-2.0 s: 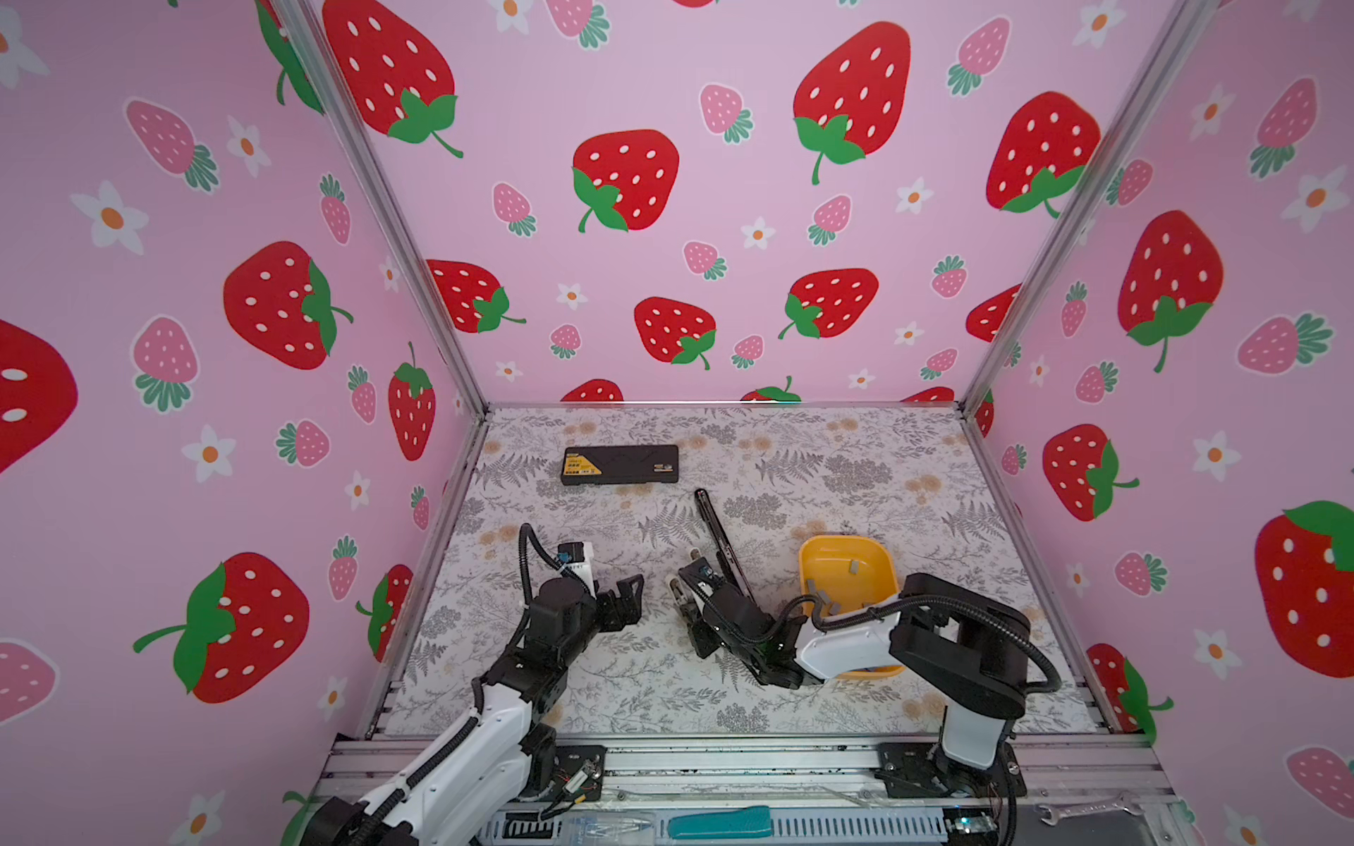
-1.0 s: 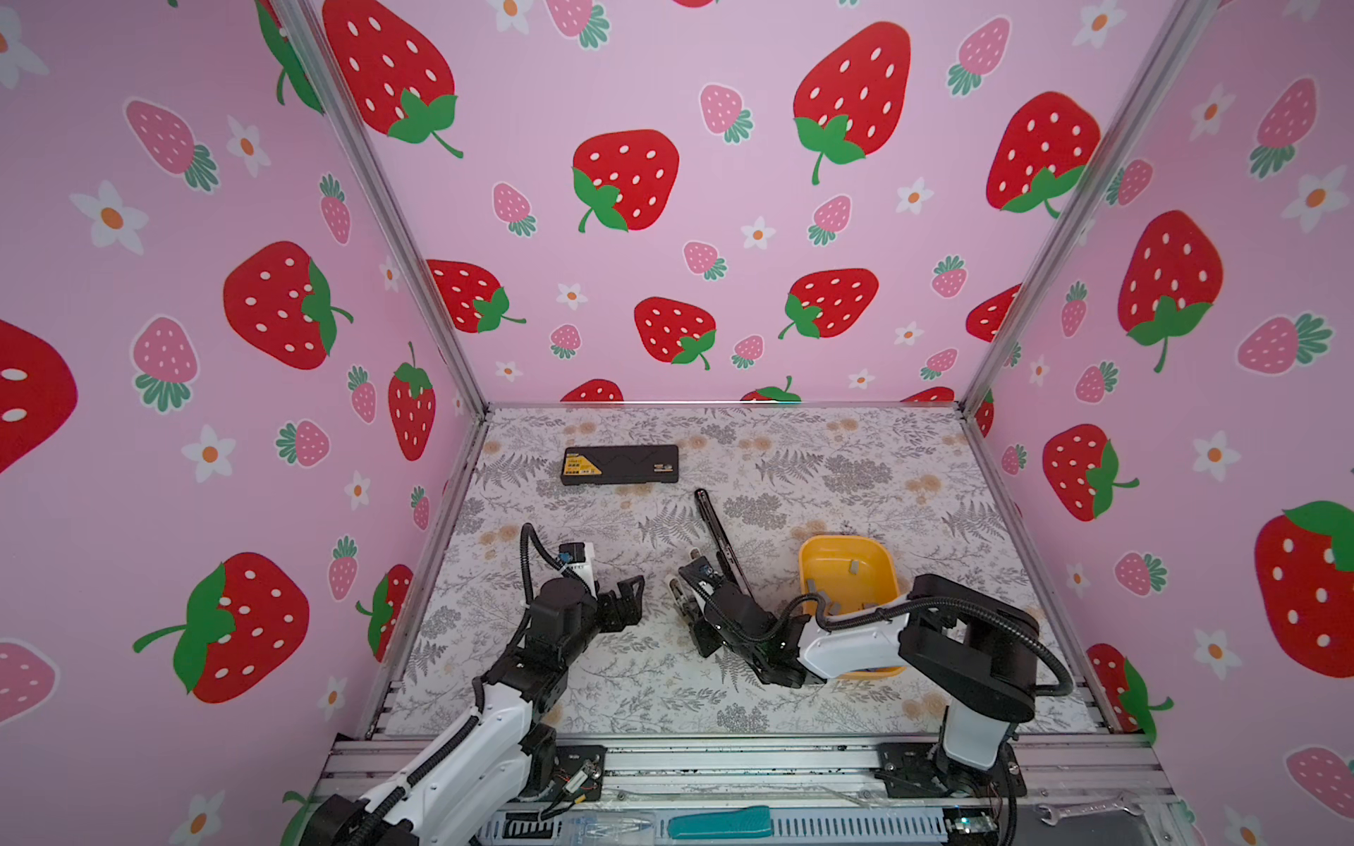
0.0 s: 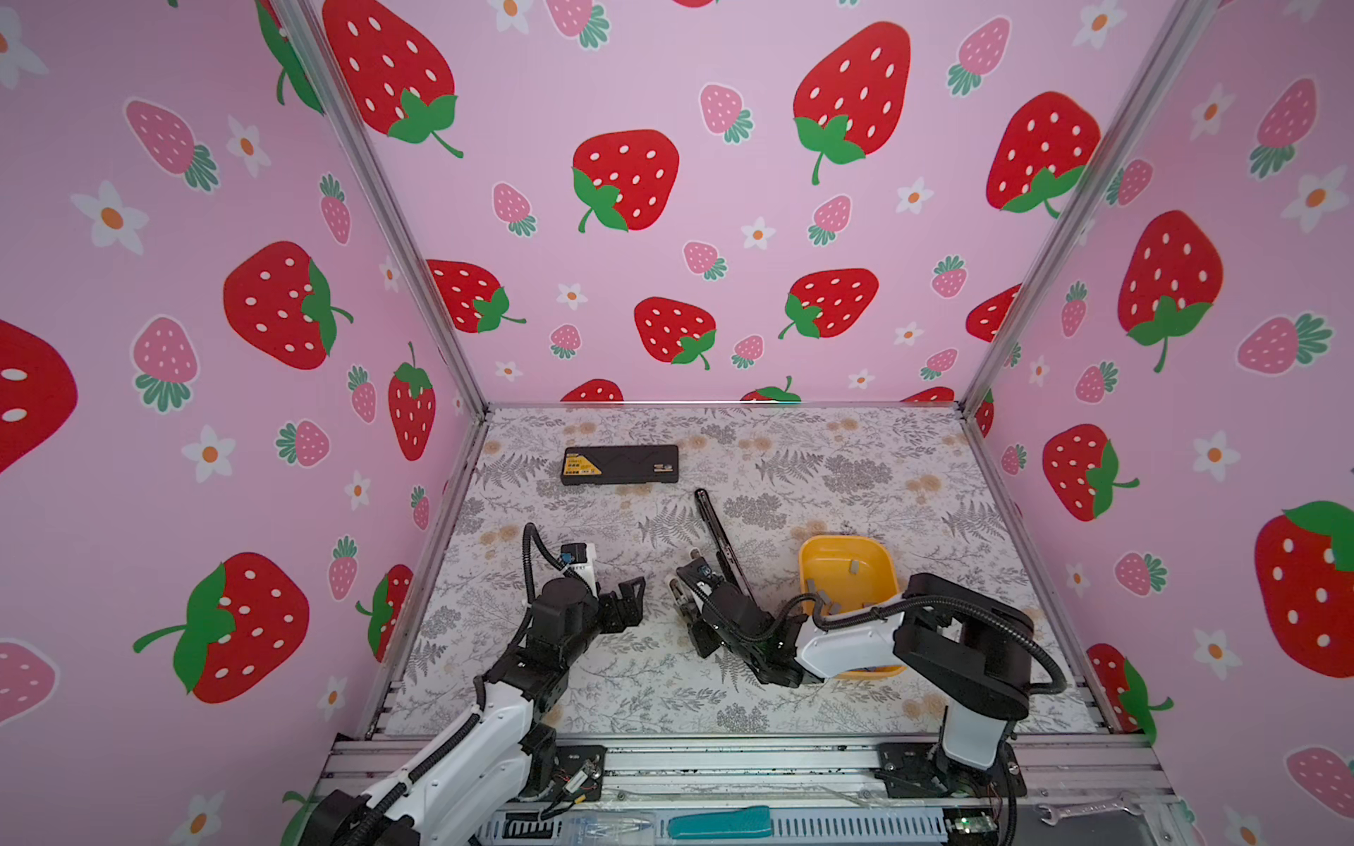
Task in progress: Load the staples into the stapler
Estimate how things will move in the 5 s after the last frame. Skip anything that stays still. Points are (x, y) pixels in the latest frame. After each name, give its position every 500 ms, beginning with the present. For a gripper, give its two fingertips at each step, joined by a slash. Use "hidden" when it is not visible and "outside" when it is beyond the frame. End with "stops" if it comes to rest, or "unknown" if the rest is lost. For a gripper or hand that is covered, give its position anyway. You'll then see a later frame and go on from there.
robot's left gripper: (602, 578)/(643, 577) (602, 579)/(644, 578) (602, 580)/(644, 578) (602, 580)/(644, 579) (602, 581)/(646, 578) (600, 567)/(643, 559) (603, 566)/(647, 555) (612, 568)/(650, 558) (608, 570)/(642, 558) (616, 575)/(650, 565) (638, 580)/(673, 576)
robot's right gripper: (684, 608)/(688, 604) (684, 608)/(688, 605) (686, 611)/(691, 608) (687, 622)/(698, 614) (686, 621)/(702, 608) (685, 635)/(706, 616) (689, 637)/(708, 619) (691, 636)/(707, 621) (686, 628)/(696, 618) stops

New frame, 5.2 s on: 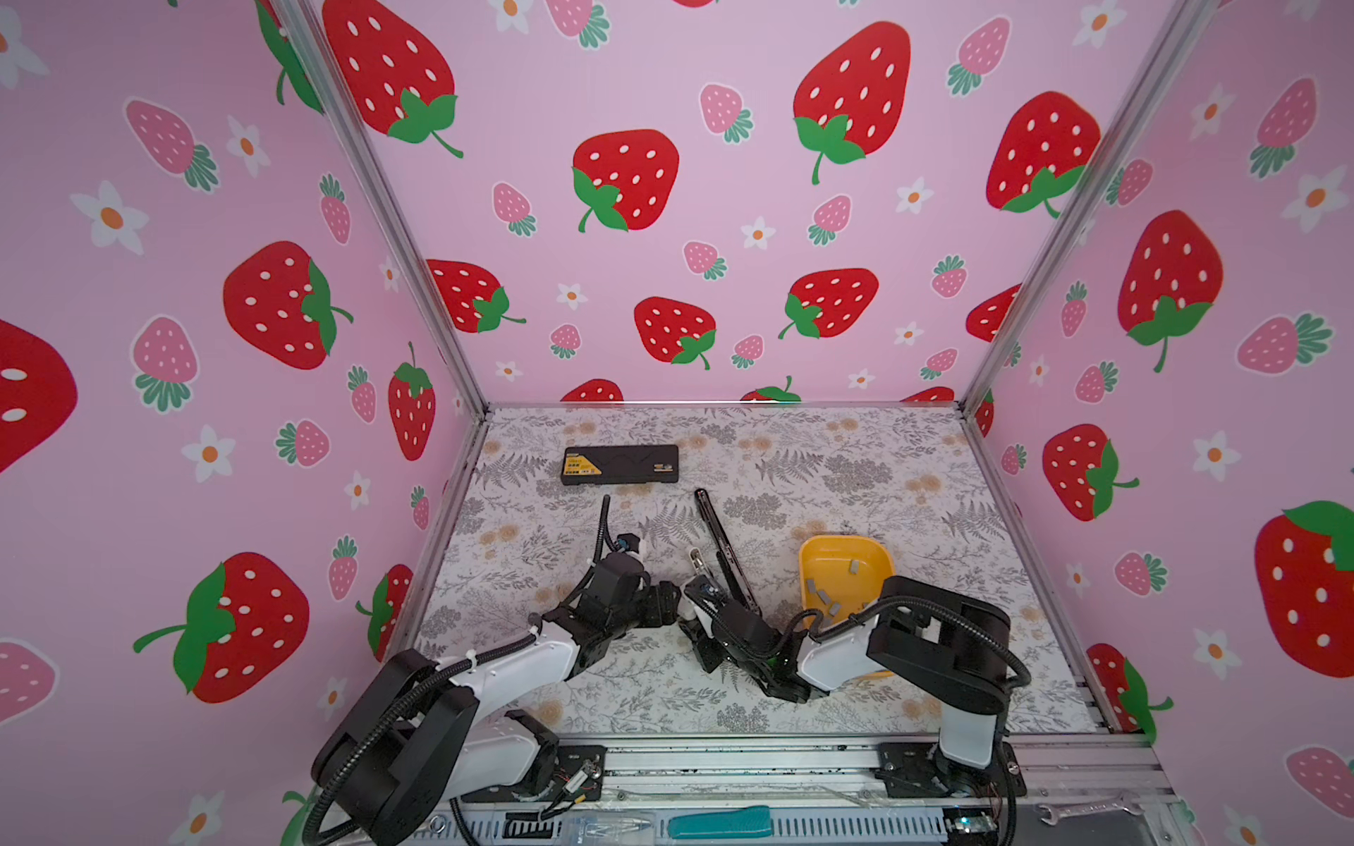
robot's left gripper: (646, 586)/(681, 586) (645, 590)/(682, 593) (644, 585)/(680, 589) (641, 587)/(678, 591) (641, 590)/(678, 594) (642, 593)/(678, 599) (643, 592)/(679, 598) (644, 591)/(680, 597) (645, 591)/(681, 598) (643, 591)/(679, 597) (635, 553)/(676, 559)

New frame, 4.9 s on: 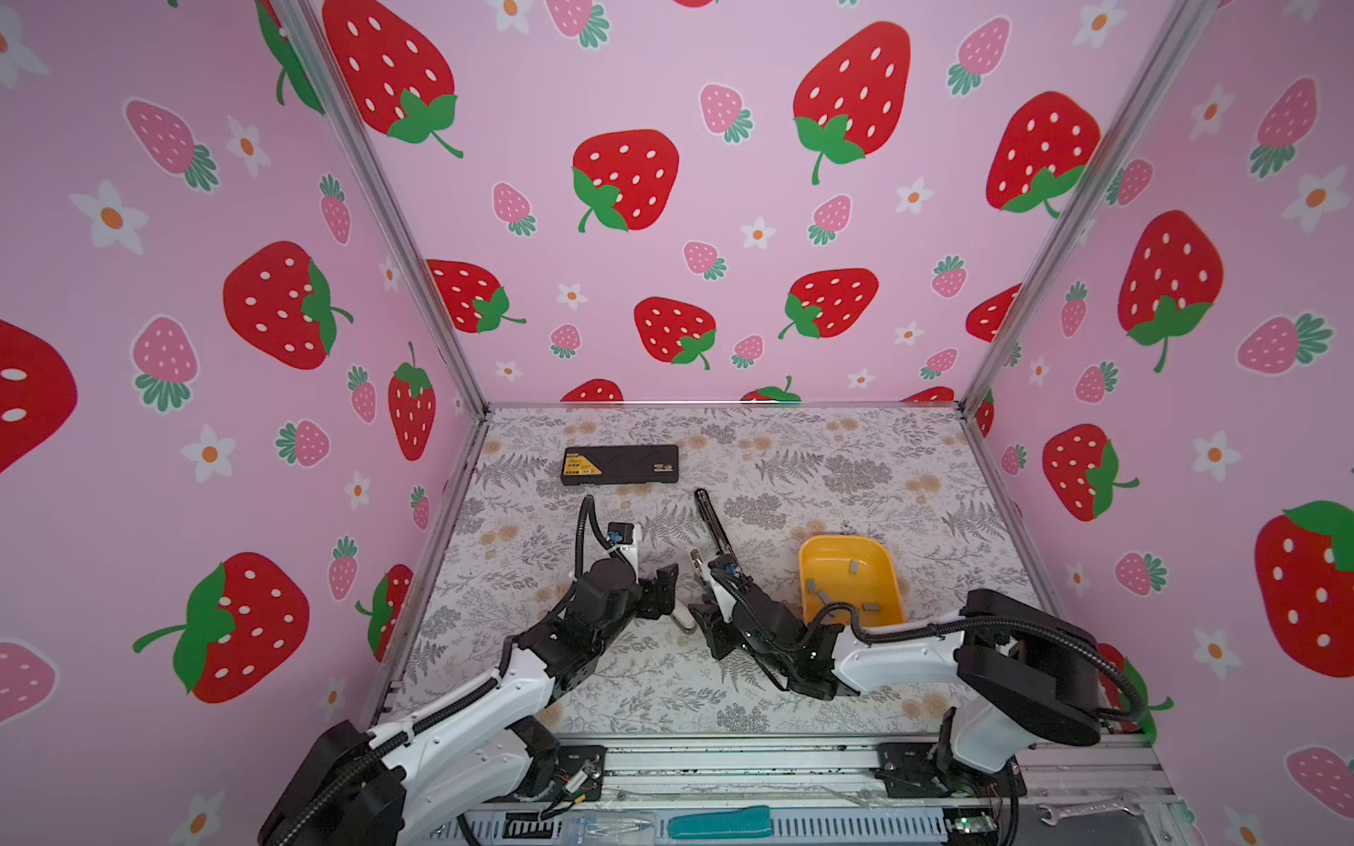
robot's left gripper: (639, 559)/(679, 564) (624, 535)/(669, 540) (624, 539)/(669, 544) (621, 541)/(667, 544) (609, 544)/(653, 541) (620, 556)/(659, 552) (636, 555)/(672, 554) (662, 547)/(694, 552) (679, 554)/(709, 566) (677, 557)/(706, 574) (666, 552)/(698, 569)
robot's right gripper: (689, 608)/(702, 600) (715, 626)/(730, 617) (718, 620)/(734, 611) (709, 601)/(732, 590) (703, 597)/(717, 589) (700, 598)/(710, 592) (691, 607)/(701, 600) (691, 608)/(701, 601) (690, 608)/(700, 601) (688, 607)/(699, 599) (698, 613)/(716, 600)

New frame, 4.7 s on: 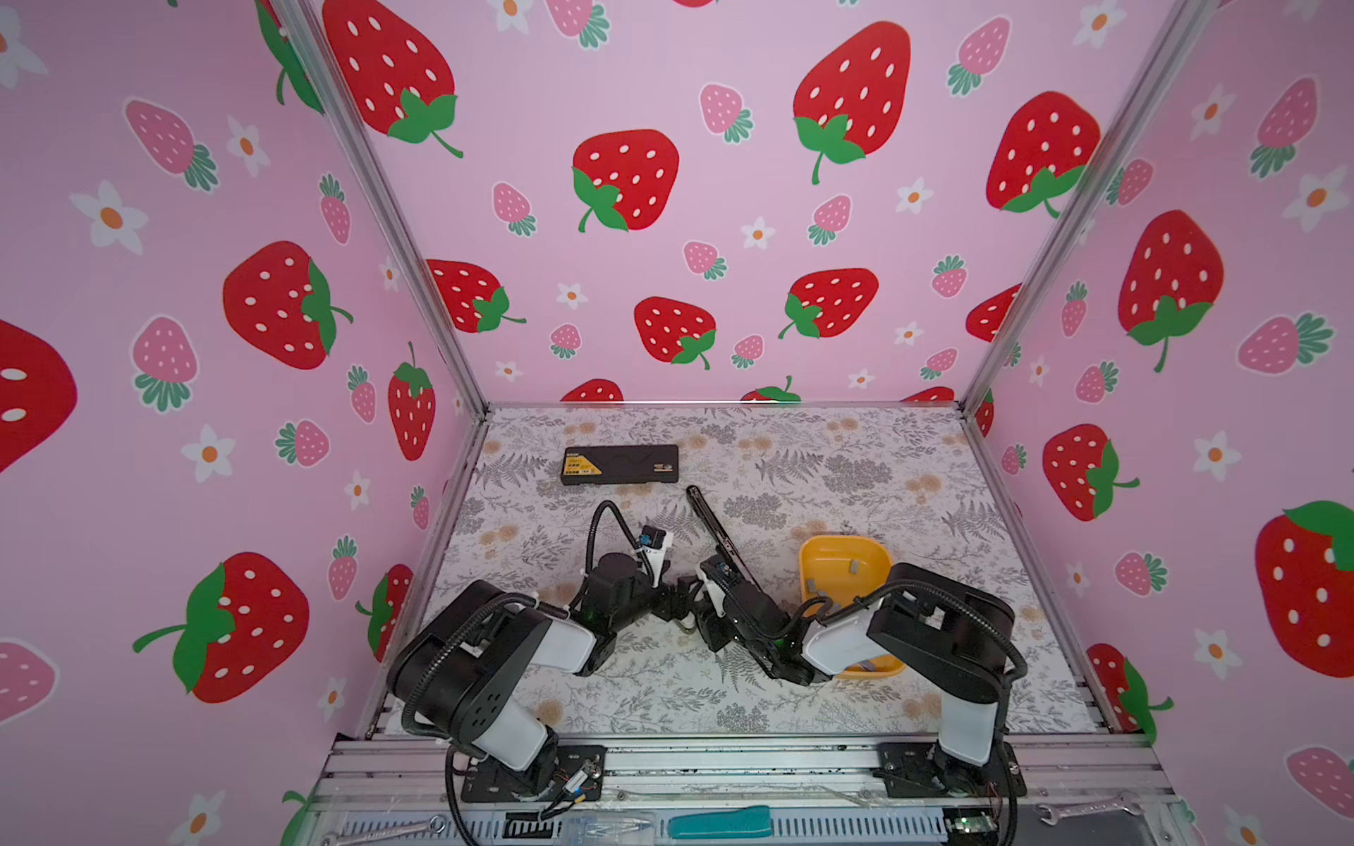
yellow tray of staples: (853, 605) (853, 605) (853, 605) (853, 605) (853, 605) (853, 605) (853, 605) (855, 605) (856, 605) (861, 621) (867, 643)
robot's left gripper: (672, 557)/(703, 575) (663, 553)/(696, 570) (649, 554)/(683, 567) (651, 559)/(685, 572) (654, 563)/(686, 576) (653, 565)/(686, 578) (649, 556)/(683, 570) (642, 537)/(681, 548) (639, 537)/(679, 540) (648, 537)/(686, 537) (656, 542)/(693, 541)
robot's right gripper: (686, 609)/(703, 598) (703, 604)/(718, 593) (686, 582)/(696, 575) (691, 593)/(701, 588) (689, 593)/(697, 588) (690, 595)/(698, 591) (687, 592)/(696, 586) (710, 580)/(731, 570) (746, 593)/(769, 584) stops

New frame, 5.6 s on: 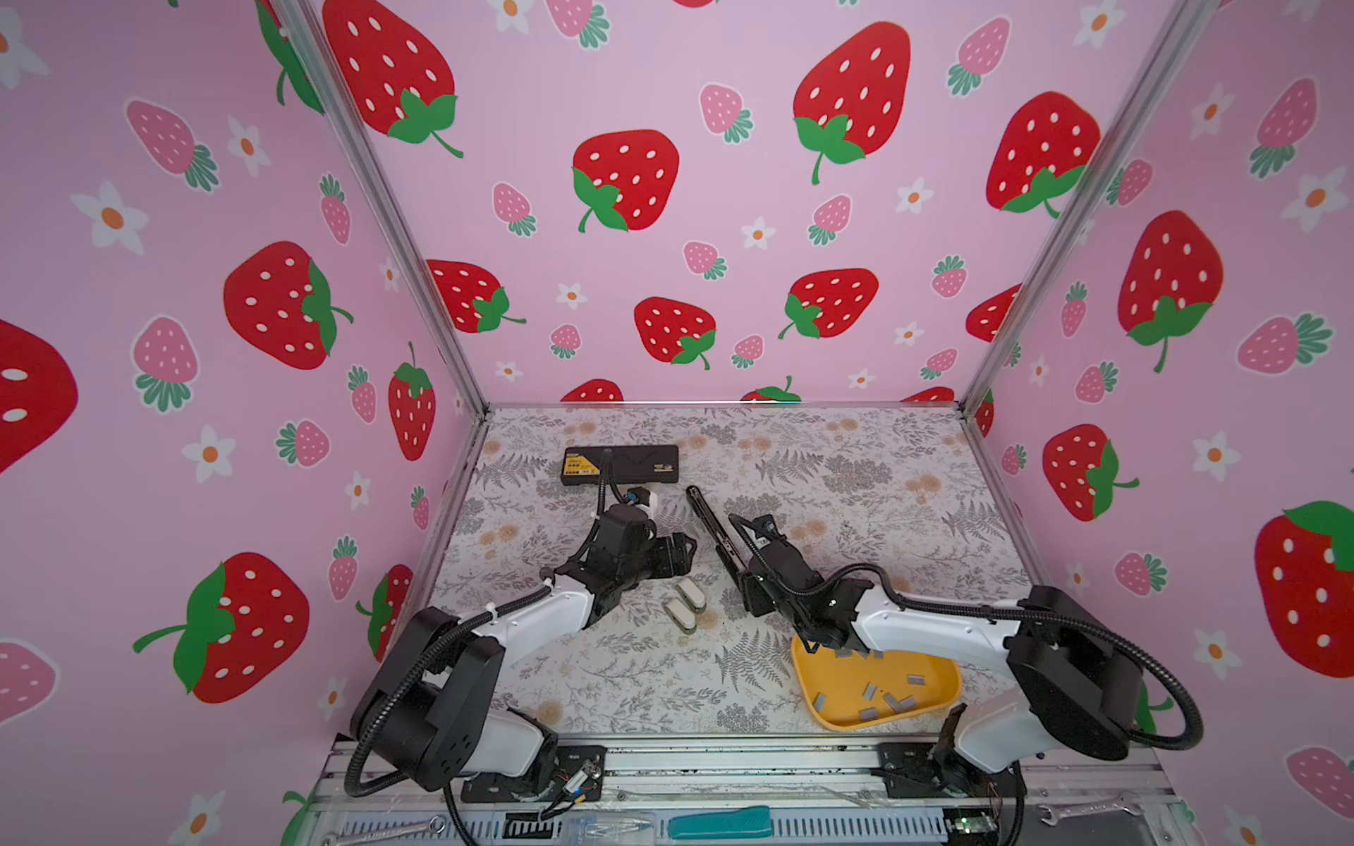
yellow tray of staples: (874, 670) (874, 670) (874, 669) (871, 659) (865, 644) (860, 629) (852, 610) (850, 611) (853, 603) (872, 583) (876, 580)
robot's left gripper: (659, 540)/(695, 538) (658, 536)/(695, 535) (647, 526)/(686, 527) (634, 520)/(676, 522) stops
robot's right gripper: (739, 575)/(770, 564) (758, 552)/(786, 545) (846, 573)/(874, 580) (847, 618)/(879, 631) (855, 615)/(884, 634) (843, 598)/(867, 612) (836, 562)/(858, 572) (819, 548)/(855, 565) (802, 555)/(825, 564) (815, 557)/(824, 558) (808, 537)/(850, 536)

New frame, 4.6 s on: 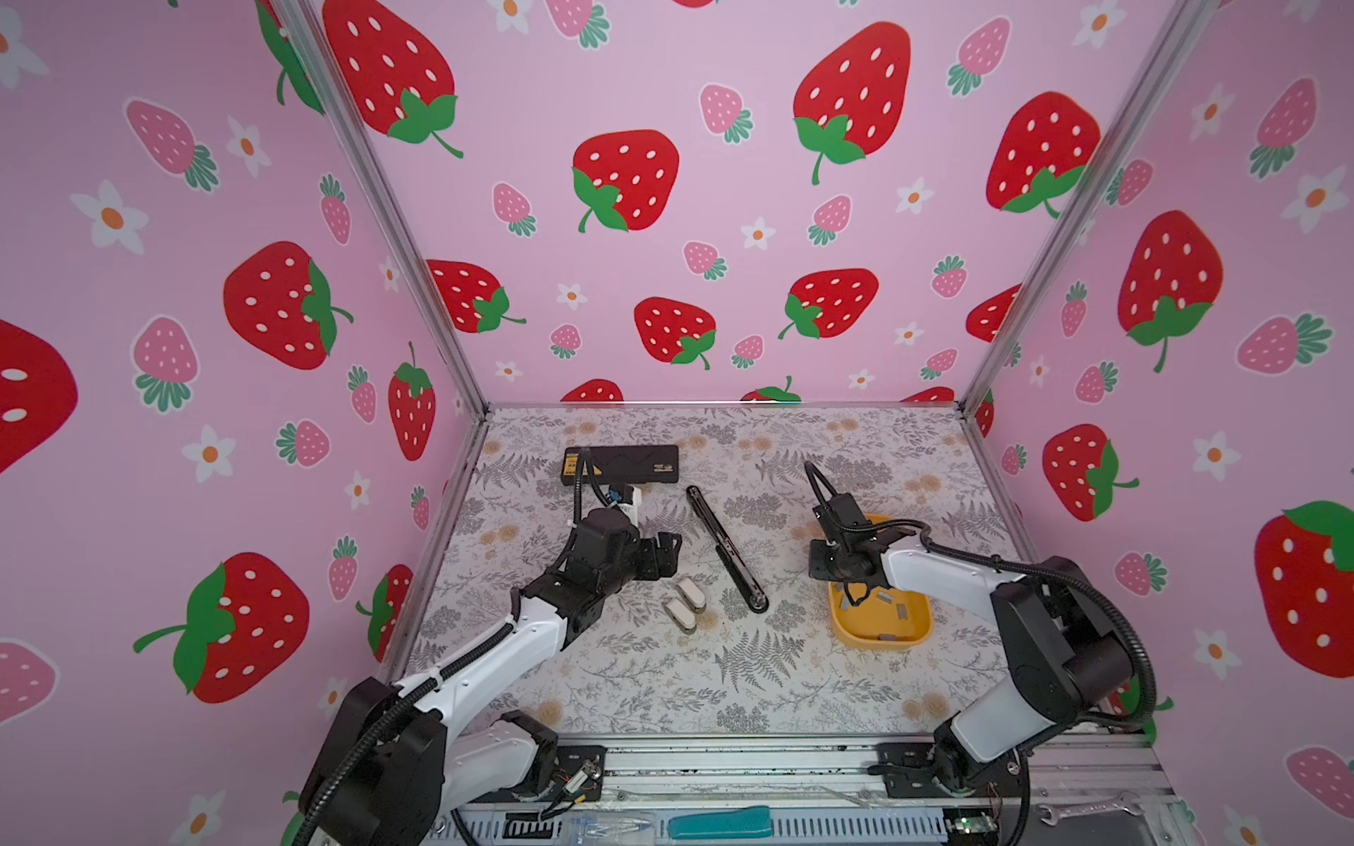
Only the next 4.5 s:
robot's left gripper: (639, 532)/(680, 534) (634, 526)/(675, 522) (631, 523)/(672, 518) (630, 523)/(671, 519) (656, 531)/(694, 526) (681, 534)/(714, 524) (703, 528)/(732, 513) (717, 510)/(735, 498) (714, 491)/(724, 486) (722, 485)/(734, 486)
robot's right gripper: (818, 562)/(830, 563) (786, 532)/(828, 528) (736, 580)/(768, 569) (741, 587)/(758, 582) (744, 585)/(751, 584) (746, 596)/(754, 594) (743, 603)/(750, 601) stops

